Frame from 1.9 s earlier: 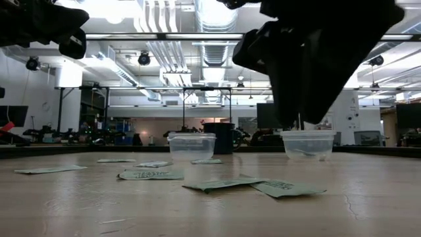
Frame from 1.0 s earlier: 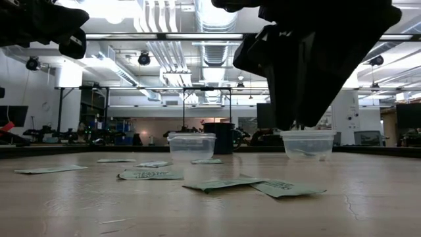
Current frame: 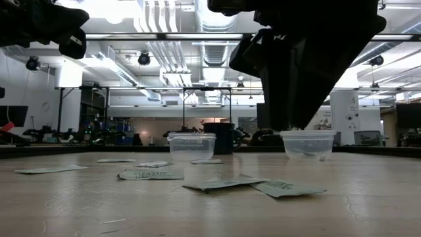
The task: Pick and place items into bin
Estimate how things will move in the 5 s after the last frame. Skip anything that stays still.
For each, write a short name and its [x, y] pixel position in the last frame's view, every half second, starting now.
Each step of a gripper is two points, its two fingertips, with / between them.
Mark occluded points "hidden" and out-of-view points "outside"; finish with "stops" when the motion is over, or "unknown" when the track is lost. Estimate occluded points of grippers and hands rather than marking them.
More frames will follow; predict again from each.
green tea packet: [284, 188] [284, 188] [284, 188] [284, 188] [284, 188] [283, 188] [280, 187] [272, 185] [266, 176] [261, 168] [263, 160]
green tea packet: [224, 184] [224, 184] [224, 184] [224, 184] [224, 184] [224, 184] [223, 184] [220, 183] [214, 182] [210, 181] [210, 181]
robot's right gripper: [294, 125]/[277, 128] [302, 124]/[273, 129] [315, 121]/[266, 130] [315, 138]/[261, 142] [312, 142]/[259, 145] [314, 183]/[266, 172] [309, 193]/[265, 179] [305, 193]/[264, 180] [292, 189]/[268, 182] [282, 187]/[281, 186] [279, 176]/[279, 176]

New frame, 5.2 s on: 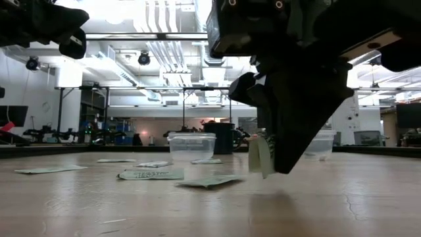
green tea packet: [264, 155] [236, 134] [240, 101] [257, 86] [291, 101] [297, 105] [301, 113] [303, 117] [302, 124] [304, 141] [306, 150]
robot's right gripper: [279, 169]/[279, 169] [248, 143]/[248, 143] [233, 114]/[233, 114] [257, 90]/[257, 90] [290, 109]/[290, 109] [297, 114]/[297, 114] [301, 121]/[301, 121] [302, 126]/[306, 124] [301, 126]/[307, 124] [299, 127]/[308, 123] [294, 121]/[304, 119]

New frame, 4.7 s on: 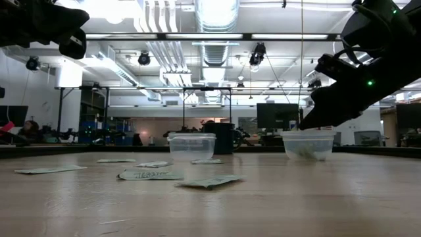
robot's right gripper: [299, 127]/[308, 123] [289, 118]/[298, 116] [269, 122]/[271, 119] [240, 160]/[232, 150] [247, 126]/[226, 123] [237, 135]/[212, 129] [254, 151]/[219, 145] [247, 120]/[209, 116] [235, 128]/[198, 122] [242, 180]/[207, 167] [240, 180]/[207, 173]

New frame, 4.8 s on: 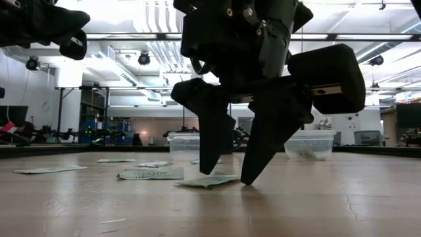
green tea packet: [210, 181] [208, 181] [205, 180] [201, 179] [196, 179] [199, 170] [206, 155] [226, 141] [258, 114] [286, 118] [296, 124]
robot's right gripper: [244, 182]/[208, 173] [231, 175]/[204, 169] [234, 190]/[208, 185] [218, 212]/[197, 207] [210, 204]/[209, 204] [200, 182]/[200, 182] [209, 165]/[209, 165] [238, 146]/[238, 146] [262, 113]/[262, 113] [295, 122]/[295, 122] [303, 129]/[303, 129]

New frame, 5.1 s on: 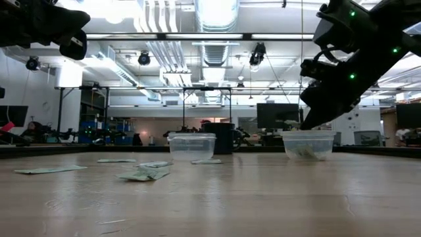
green tea packet: [297, 124] [304, 138] [310, 151] stops
robot's right gripper: [303, 128]/[303, 128] [305, 133]/[305, 133] [305, 134]/[307, 133] [294, 125]/[297, 122] [276, 106]/[280, 104] [270, 101]/[276, 100] [267, 114]/[275, 109] [239, 120]/[237, 114] [214, 128]/[209, 121] [208, 116]/[207, 114] [228, 122]/[218, 125]

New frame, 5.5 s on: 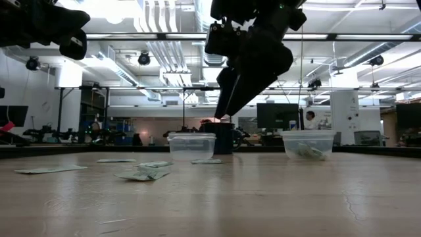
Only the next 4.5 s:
robot's right gripper: [228, 114]/[217, 117] [227, 146]/[216, 143] [213, 159]/[205, 154] [220, 160]/[212, 160] [221, 171]/[212, 169] [216, 167]/[207, 166] stops

